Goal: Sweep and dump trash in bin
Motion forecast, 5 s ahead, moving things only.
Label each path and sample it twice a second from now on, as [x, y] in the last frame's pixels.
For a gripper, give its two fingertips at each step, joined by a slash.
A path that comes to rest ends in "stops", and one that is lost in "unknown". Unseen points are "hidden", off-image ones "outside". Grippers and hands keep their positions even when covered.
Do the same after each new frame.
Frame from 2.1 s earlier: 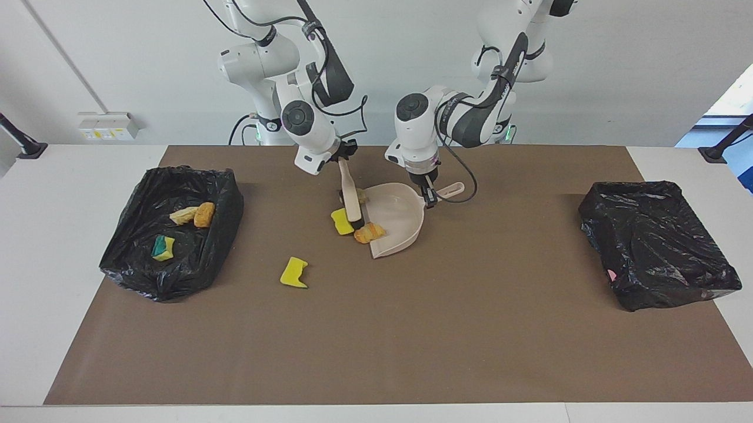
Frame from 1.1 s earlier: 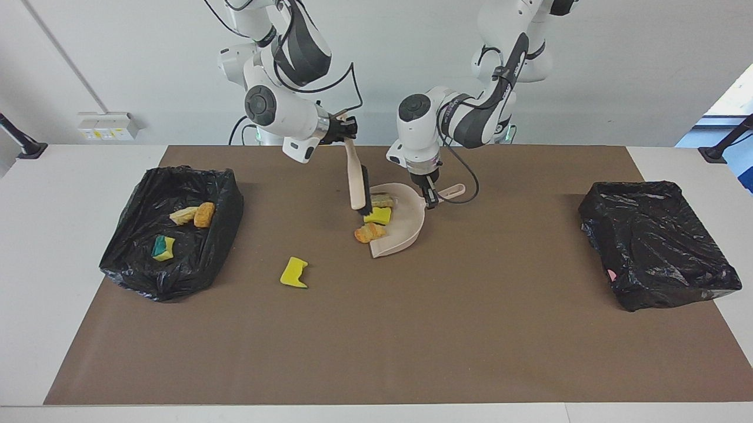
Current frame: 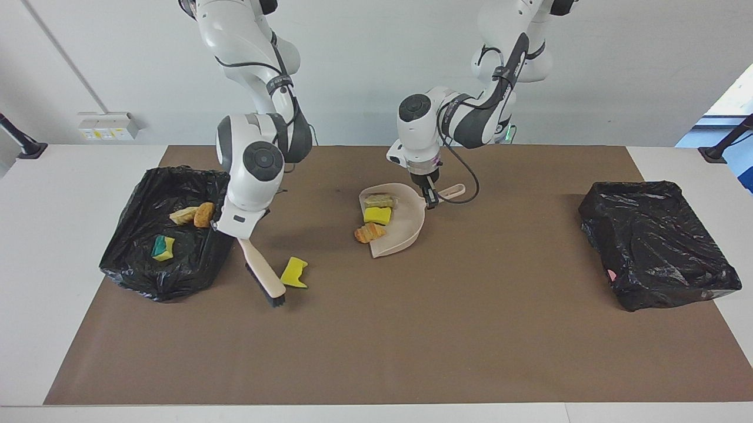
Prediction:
beige hand brush: [261, 269] [311, 255] [350, 226] [367, 214] [359, 214] [345, 208] [354, 190] [368, 177] [376, 172] stops
beige dustpan: [398, 216] [398, 216] [398, 216] [399, 217] [401, 218] [409, 221] [434, 224] [470, 215] [582, 196] [659, 193] [698, 205]
yellow sponge piece: [378, 215] [378, 215] [399, 215] [408, 215] [410, 217] [416, 220] [441, 224] [479, 214] [592, 193] [670, 190] [713, 202]
notched yellow-green sponge piece: [294, 273] [327, 246] [364, 217] [379, 208] [379, 210] [385, 213] [408, 216] [443, 208] [552, 188] [625, 184] [663, 198]
orange croissant piece: [368, 233] [368, 233] [381, 230] [389, 230] [391, 232] [396, 235] [419, 238] [457, 232] [574, 212] [649, 209] [689, 221]
pale bread piece: [379, 201] [379, 201] [386, 200] [391, 201] [393, 202] [400, 205] [425, 208] [459, 199] [565, 179] [641, 175] [682, 187]
robot's left gripper: [428, 201]/[431, 209] [428, 201]/[431, 209] [428, 201]/[431, 209] [429, 202]/[432, 209] [431, 204]/[434, 212] [445, 211]/[448, 220] [479, 211]/[481, 220] [547, 187]/[554, 196] [651, 171]/[659, 179] [711, 171]/[720, 180] outside
robot's right gripper: [235, 242]/[244, 238] [281, 224]/[289, 220] [327, 193]/[334, 189] [350, 177]/[358, 174] [344, 179]/[352, 177] [329, 167]/[338, 165] [353, 147]/[361, 147] [369, 142]/[377, 142] stops

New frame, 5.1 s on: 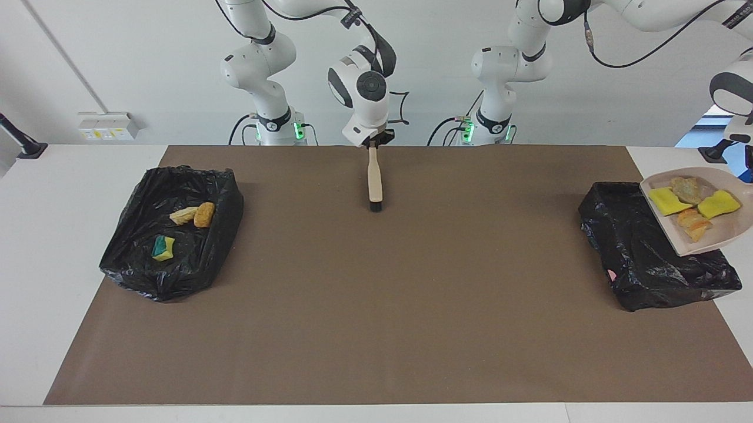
beige dustpan: [704, 207] [713, 209] [716, 208] [729, 202] [711, 210] [650, 236] [569, 263] [509, 278] [480, 281] [430, 285] [395, 285]
yellow sponge piece: [719, 204] [725, 206] [722, 207] [677, 223] [678, 227] hidden [678, 227] stops
notched yellow-green sponge piece: [668, 201] [651, 221] [652, 230] [635, 231] stops
orange croissant piece: [694, 223] [700, 229] [698, 229] [613, 203] stops
pale bread piece: [687, 189] [673, 195] [649, 205] [662, 237] [661, 240] hidden [661, 240] stops
robot's left gripper: outside outside outside outside outside [705, 204]/[715, 214] [602, 224]/[614, 233] [510, 240]/[522, 245] [455, 242]/[467, 244] [407, 251]/[419, 251] [382, 251]/[394, 252]
robot's right gripper: [369, 147]/[376, 147] [365, 148]/[381, 147] [359, 159]/[387, 156] [342, 182]/[373, 181] [306, 197]/[340, 197] [239, 195]/[278, 195] [191, 168]/[233, 172] [156, 140]/[201, 143] [157, 133]/[201, 136] stops

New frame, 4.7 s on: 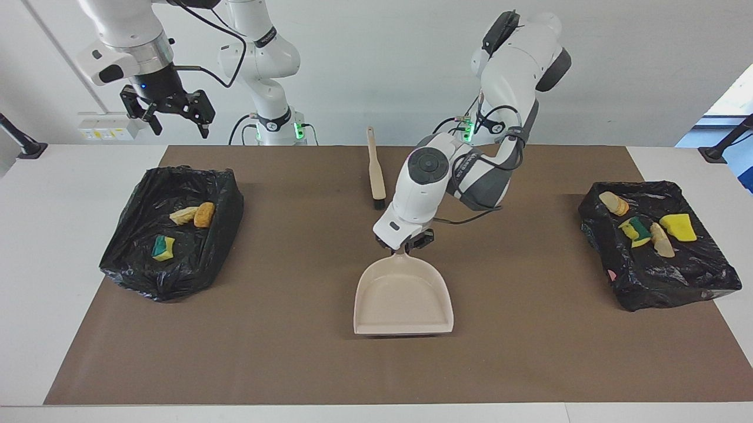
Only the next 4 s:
beige dustpan: [404, 287] [388, 284] [382, 282] stops
robot's left gripper: [390, 253]/[401, 253] [380, 251]/[391, 251] [370, 248]/[397, 249] [391, 233]/[426, 232] [439, 219]/[475, 217] [509, 190]/[547, 191] [558, 159]/[599, 163] [587, 128]/[631, 131] [593, 129]/[637, 132]

